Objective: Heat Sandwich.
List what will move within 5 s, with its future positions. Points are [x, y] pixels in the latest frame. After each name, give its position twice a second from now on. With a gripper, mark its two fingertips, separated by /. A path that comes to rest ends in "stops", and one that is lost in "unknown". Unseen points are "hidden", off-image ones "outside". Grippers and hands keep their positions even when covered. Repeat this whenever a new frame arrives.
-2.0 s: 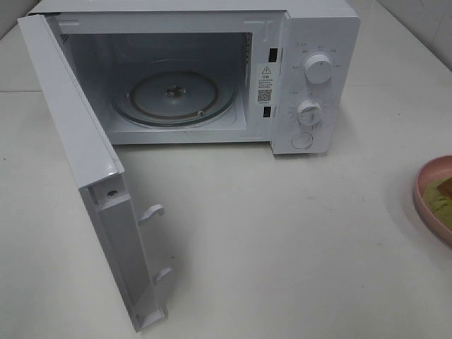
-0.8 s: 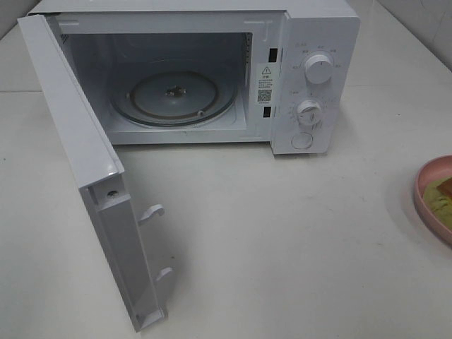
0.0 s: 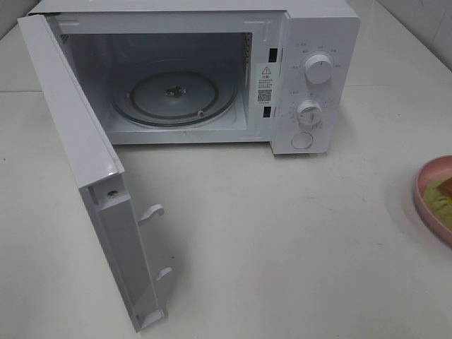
white microwave door: [89, 164] [89, 164] [89, 164] [89, 164] [89, 164] [89, 164] [89, 164] [89, 164] [89, 164] [96, 161] [127, 145]
black robot gripper: outside outside outside outside outside outside outside outside outside [55, 191]/[44, 145] [114, 178]/[100, 137]

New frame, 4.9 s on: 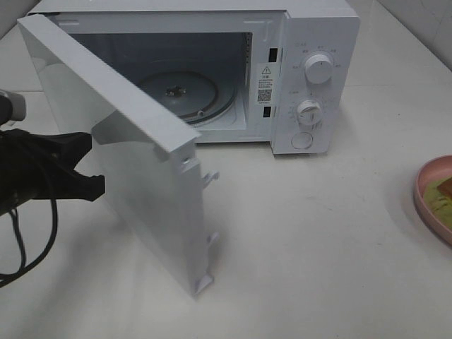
white microwave door: [123, 150] [141, 124] [159, 99] [164, 92] [164, 90] stops
black robot gripper: [103, 185]/[90, 142] [157, 152]/[139, 116] [211, 119]/[189, 91] [244, 99]/[219, 75] [270, 102]/[245, 78] [278, 101]/[254, 78] [275, 100]/[251, 78] [262, 99]/[238, 79] [240, 137]/[226, 117] [203, 167]/[195, 142] [103, 179]/[94, 139]

